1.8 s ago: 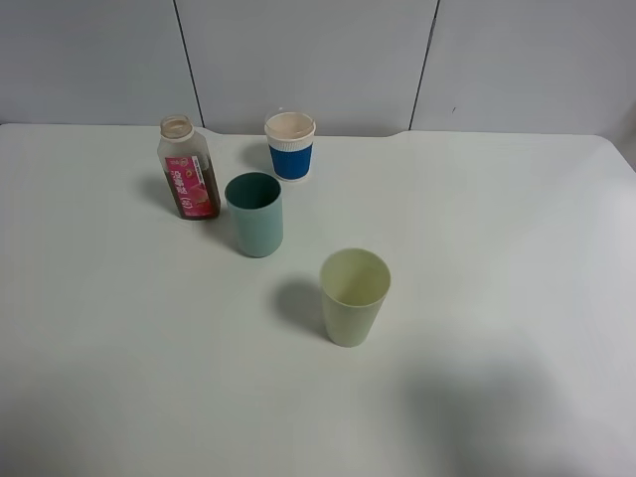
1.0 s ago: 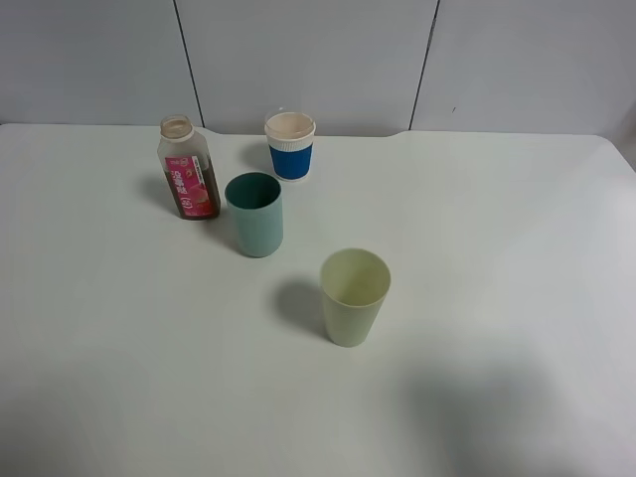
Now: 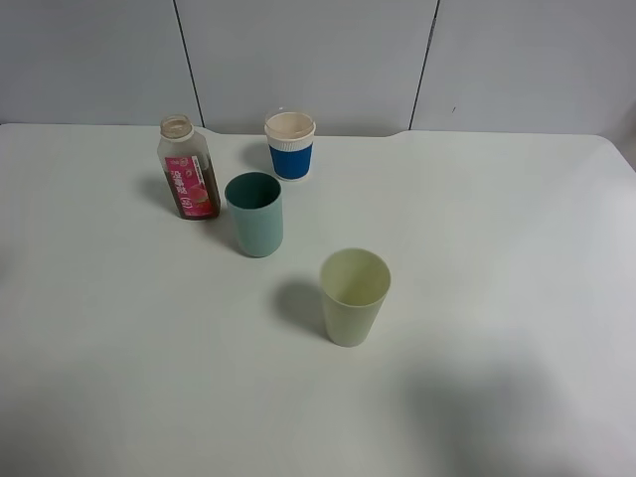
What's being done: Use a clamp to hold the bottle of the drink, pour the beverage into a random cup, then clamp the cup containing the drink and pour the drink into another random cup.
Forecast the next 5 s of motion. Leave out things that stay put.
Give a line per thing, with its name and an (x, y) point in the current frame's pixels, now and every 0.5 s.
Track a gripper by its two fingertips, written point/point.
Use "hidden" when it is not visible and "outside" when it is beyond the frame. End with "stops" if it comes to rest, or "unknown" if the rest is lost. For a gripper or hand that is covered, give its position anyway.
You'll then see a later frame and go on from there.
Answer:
drink bottle with pink label: (189, 170) (189, 170) (189, 170) (189, 170) (189, 170) (189, 170) (189, 170) (188, 168) (189, 167) (180, 156) (151, 121)
black robot gripper: outside (84, 181)/(21, 147) (110, 180)/(53, 145) (138, 176)/(89, 139) (162, 175)/(128, 135) (179, 192)/(154, 147) (202, 200)/(178, 154) (205, 194)/(187, 162) (203, 189)/(188, 162) (192, 177)/(177, 152) (166, 145)/(146, 122)

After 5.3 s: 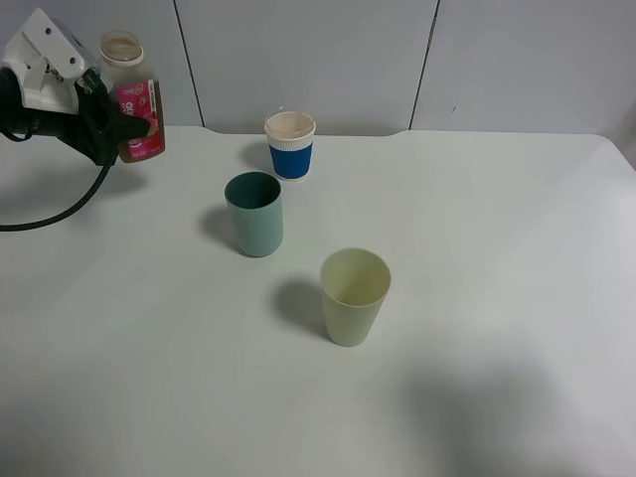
drink bottle with pink label: (133, 99) (126, 101) (129, 111) (145, 133) (170, 170) (221, 211) (263, 237) (277, 245) (284, 248) (285, 238) (294, 209)
black robot gripper: (150, 126)/(127, 104) (144, 131)/(113, 109) (148, 144)/(108, 120) (164, 170)/(118, 140) (184, 205)/(140, 172) (225, 246)/(187, 205) (261, 272)/(229, 219) (269, 278)/(245, 220) (270, 281)/(254, 219) (269, 271)/(256, 209) (273, 243)/(266, 180)

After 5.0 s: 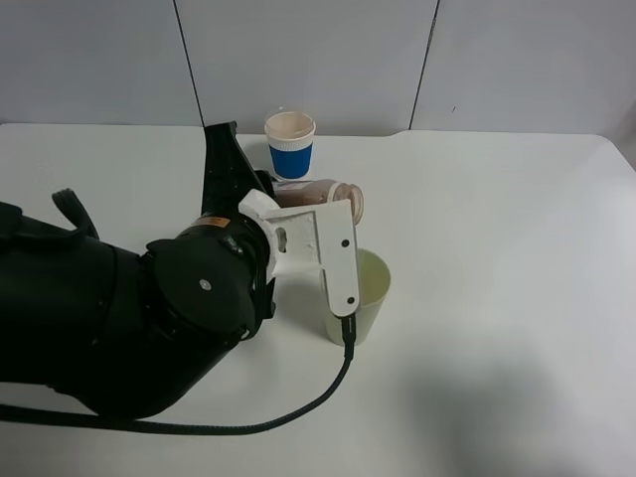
drink bottle with pink label: (294, 209) (300, 205) (305, 200) (296, 205) (301, 200) (298, 197) (296, 194) (293, 191) (290, 188) stops
black robot gripper: (273, 243)/(266, 180) (275, 239)/(276, 176) (275, 234)/(284, 173) (265, 237)/(277, 180) (269, 232)/(284, 174) (267, 228)/(283, 171) (264, 224)/(282, 168) (261, 220)/(280, 165) (259, 217)/(279, 162) stops

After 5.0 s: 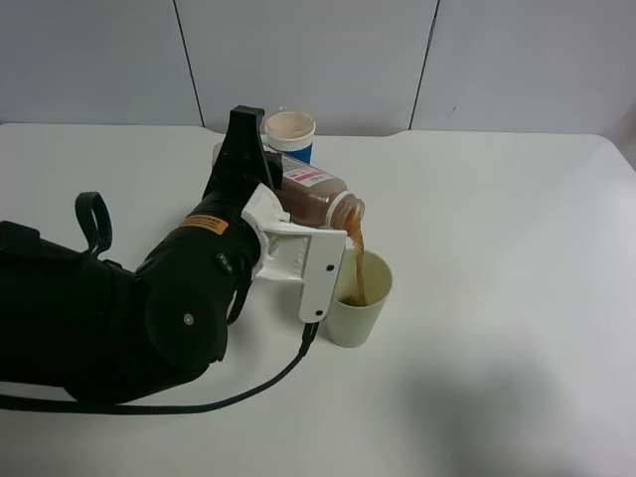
drink bottle with pink label: (287, 186) (285, 183) (284, 182) (284, 182) (283, 181) (282, 180) (282, 178) (281, 177) (282, 176) (288, 170) (299, 163)
black robot gripper: (256, 215)/(278, 159) (254, 212)/(277, 157) (253, 211)/(277, 156) (253, 210)/(277, 156) (251, 209)/(278, 155) (250, 207)/(278, 154) (249, 205)/(279, 153) (249, 203)/(280, 152) (249, 202)/(283, 151) (253, 197)/(291, 147) (261, 190)/(302, 142)

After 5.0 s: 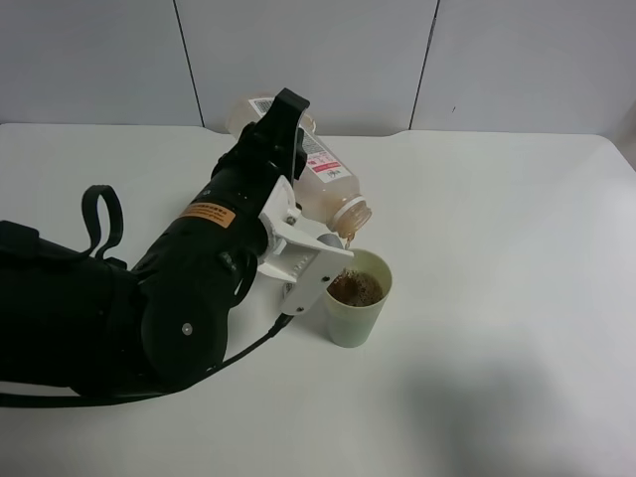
drink bottle with pink label: (299, 163) (305, 160) (304, 166) (301, 171) (256, 100) (158, 56) (79, 81) (51, 127) (73, 176) (87, 190) (101, 204)
black robot gripper: (261, 190)/(302, 142) (266, 186)/(309, 139) (268, 193)/(302, 140) (280, 205)/(272, 139) (258, 153)/(214, 106) (190, 82)/(131, 69) (110, 106)/(53, 90) (81, 151)/(28, 133) (105, 198)/(55, 177) (118, 213)/(69, 190) (130, 228)/(84, 204)

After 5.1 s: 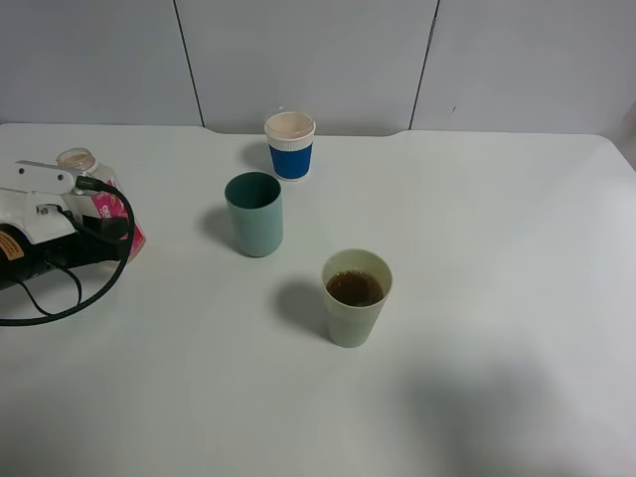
black robot gripper: (132, 231)/(86, 206) (147, 230)/(72, 198) (149, 234)/(72, 201) (140, 225)/(70, 214) (126, 242)/(52, 235) (83, 201)/(5, 198) outside outside outside outside outside

